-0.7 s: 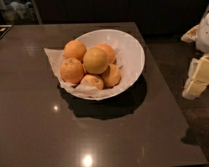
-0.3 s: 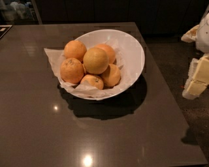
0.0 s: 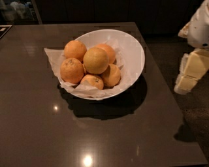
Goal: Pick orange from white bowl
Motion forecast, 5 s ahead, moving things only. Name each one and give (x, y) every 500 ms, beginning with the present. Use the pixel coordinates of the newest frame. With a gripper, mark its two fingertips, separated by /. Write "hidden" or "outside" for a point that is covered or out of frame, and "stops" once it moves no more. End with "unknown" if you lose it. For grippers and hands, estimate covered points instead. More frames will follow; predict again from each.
robot gripper: (180, 91)/(180, 35) (161, 81)/(165, 33) (151, 77)/(156, 31) (145, 76)/(148, 31) (136, 76)/(137, 33) (135, 76)/(136, 33) (132, 78)/(133, 33) (127, 78)/(127, 33) (119, 78)/(117, 34) (117, 77)/(115, 34) (115, 76)/(114, 34)

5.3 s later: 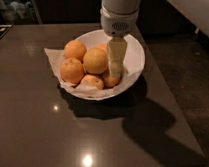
yellowish orange: (96, 61) (96, 61) (96, 61) (96, 61) (96, 61) (96, 60) (96, 59) (97, 58) (97, 57) (98, 55) (99, 53)
robot gripper: (115, 74)/(113, 34) (112, 72)/(110, 34) (108, 73)/(106, 37) (105, 74)/(104, 40) (103, 74)/(102, 44) (102, 73)/(101, 48) (101, 72)/(100, 48) (101, 70)/(101, 46) (101, 69)/(101, 45) (102, 68)/(102, 43) (104, 67)/(103, 40)

